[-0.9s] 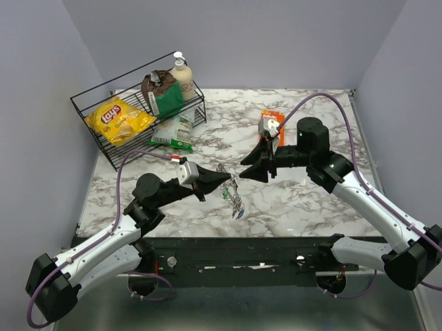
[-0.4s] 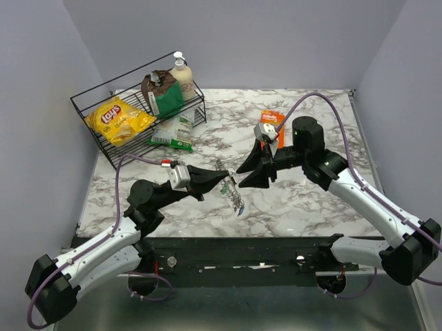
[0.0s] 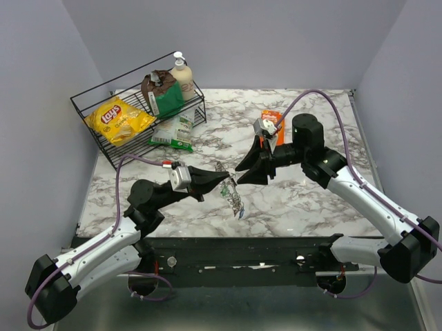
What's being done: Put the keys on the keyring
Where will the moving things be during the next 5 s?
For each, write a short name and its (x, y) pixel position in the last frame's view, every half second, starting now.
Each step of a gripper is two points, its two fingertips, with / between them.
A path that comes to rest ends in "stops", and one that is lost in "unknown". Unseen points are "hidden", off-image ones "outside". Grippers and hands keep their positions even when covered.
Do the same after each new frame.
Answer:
metal keyring with keys: (230, 190) (231, 190) (230, 190) (229, 189) (228, 189) (227, 188) (227, 187) (228, 191) (231, 189) (235, 186) (239, 182)
robot's left gripper: (229, 173)/(229, 173) (231, 175)/(231, 175) (231, 175)/(231, 175) (230, 175)/(230, 175) (230, 175)/(230, 175) (231, 174)/(231, 174) (231, 173)/(231, 173) (231, 174)/(231, 174) (227, 174)/(227, 174) (228, 167)/(228, 167) (241, 160)/(241, 160)
robot's right gripper: (237, 181)/(235, 170) (235, 177)/(234, 171) (234, 174)/(234, 174) (234, 174)/(234, 174) (233, 174)/(233, 174) (233, 175)/(233, 175) (230, 176)/(230, 176) (231, 178)/(230, 175) (235, 182)/(236, 165) (240, 189)/(242, 166) (241, 187)/(245, 163)

